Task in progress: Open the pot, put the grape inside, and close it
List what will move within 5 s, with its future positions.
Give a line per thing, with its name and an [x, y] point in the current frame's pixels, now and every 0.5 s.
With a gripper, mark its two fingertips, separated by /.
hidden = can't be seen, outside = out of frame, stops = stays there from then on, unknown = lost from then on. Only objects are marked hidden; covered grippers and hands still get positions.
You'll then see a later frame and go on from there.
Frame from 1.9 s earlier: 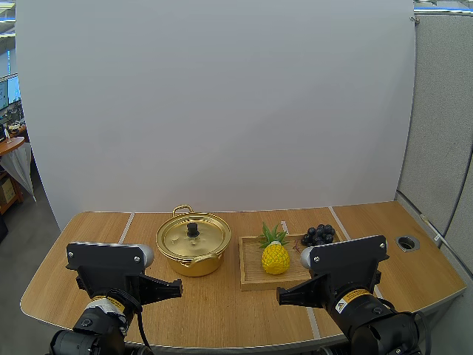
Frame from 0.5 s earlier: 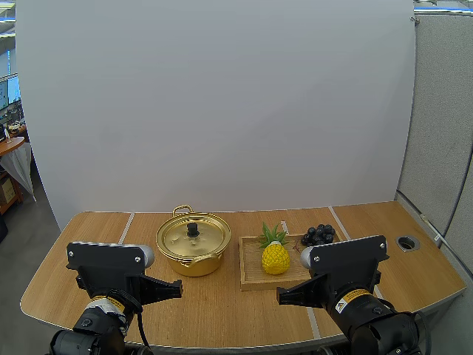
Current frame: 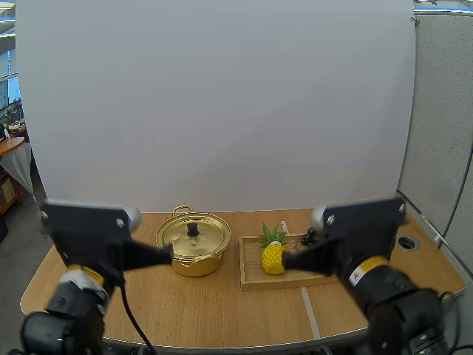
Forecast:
gold pot lid with black knob: [193, 235] [193, 235] [193, 235] [193, 235] [193, 235] [193, 235] [193, 235] [193, 235] [193, 235] [192, 226] [187, 183]
left gripper: [106, 215]/[112, 215] [75, 117]/[87, 116] [88, 142]/[101, 142] [102, 166]/[115, 163] [122, 189]/[135, 169] [143, 208]/[155, 177] [165, 215]/[180, 190] [184, 222]/[200, 203] [190, 233]/[202, 224] [190, 225]/[200, 222] [184, 181]/[194, 178]
right gripper: [331, 221]/[338, 220] [342, 143]/[353, 143] [343, 163]/[354, 164] [341, 180]/[351, 185] [322, 184]/[331, 207] [307, 186]/[316, 224] stops

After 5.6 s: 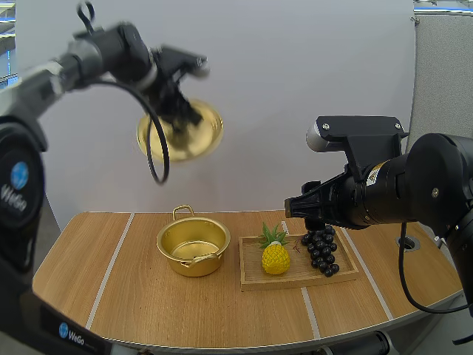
bunch of dark grapes: [321, 248] [321, 248] [321, 248] [321, 248] [321, 248] [321, 248] [321, 248] [321, 248] [321, 248] [320, 249] [323, 233]
right gripper: [307, 186]/[316, 224] [306, 186]/[315, 224] [306, 189]/[317, 223] [304, 201]/[330, 218] [302, 213]/[342, 213] [303, 225]/[342, 221] [304, 236]/[340, 232] [305, 244]/[338, 241] [304, 249]/[337, 247] [305, 252]/[327, 251] [311, 234]/[330, 232]

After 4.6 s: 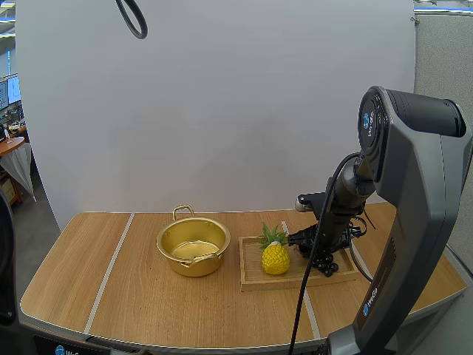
bunch of dark grapes: [319, 249] [324, 229] [329, 208] [298, 195] [243, 186] [198, 183] [194, 199] [194, 212] [195, 224] [194, 231] [193, 238]
right gripper: [305, 253]/[325, 251] [312, 229]/[331, 228] [319, 205]/[338, 204] [288, 190]/[306, 189] [230, 181]/[248, 180] [182, 178]/[201, 177] [179, 196]/[198, 194] [180, 210]/[198, 207] [182, 224]/[199, 220] [180, 233]/[200, 228] [177, 240]/[200, 235]

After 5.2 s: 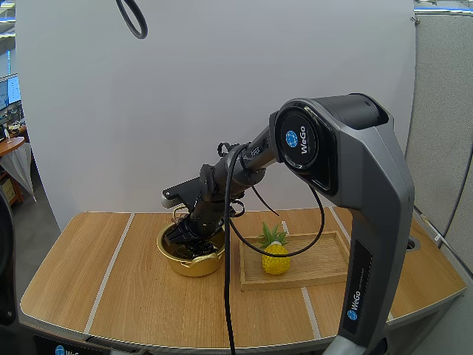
gold pot lid with black knob: hidden hidden hidden hidden hidden hidden hidden hidden [151, 1] [160, 40] [174, 104]
right gripper: [176, 243]/[200, 237] [174, 233]/[205, 229] [182, 176]/[207, 192] [201, 139]/[220, 174] [247, 201]/[270, 226] [274, 257]/[301, 255] [290, 255]/[315, 254] [298, 254]/[323, 254] [304, 256]/[329, 256] stops

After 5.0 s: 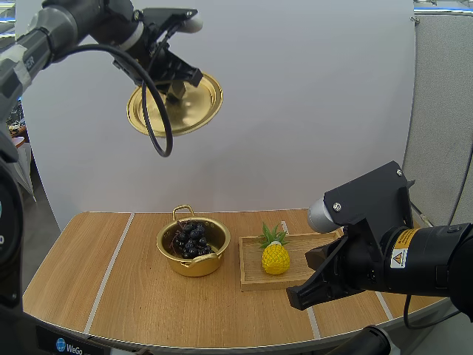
gold pot lid with black knob: [174, 104] [182, 197] [190, 216] [193, 232] stops
left gripper: [171, 98]/[180, 94] [178, 191]/[188, 187] [187, 212]/[196, 208] [190, 228]/[199, 225] [189, 233]/[200, 228] [186, 212]/[198, 200] [177, 171]/[194, 151] [132, 115]/[160, 91] [80, 72]/[121, 47] [29, 59]/[84, 38] [23, 95]/[75, 80]
right gripper: [307, 257]/[333, 257] [307, 257]/[333, 257] [310, 256]/[335, 256] [311, 256]/[336, 256] [311, 256]/[336, 256] [311, 255]/[336, 255] [311, 254]/[336, 254] [311, 253]/[336, 253] [311, 250]/[337, 250] [319, 231]/[344, 232] [335, 173]/[362, 175]

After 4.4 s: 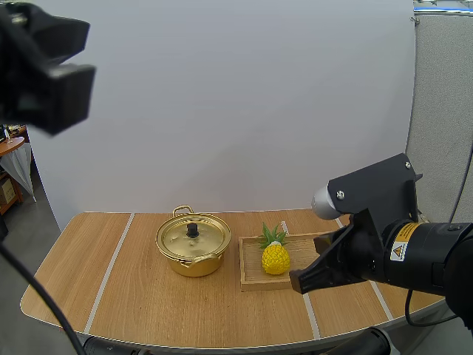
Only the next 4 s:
left gripper: [30, 52]/[86, 30] [24, 88]/[77, 71] [49, 137]/[85, 130] [87, 185]/[109, 181] [109, 222]/[125, 220] [120, 251]/[132, 251] stops
right gripper: [316, 243]/[341, 243] [332, 185]/[359, 186] [339, 150]/[364, 151] [333, 193]/[351, 192] [327, 238]/[341, 237] [325, 254]/[337, 254] stops

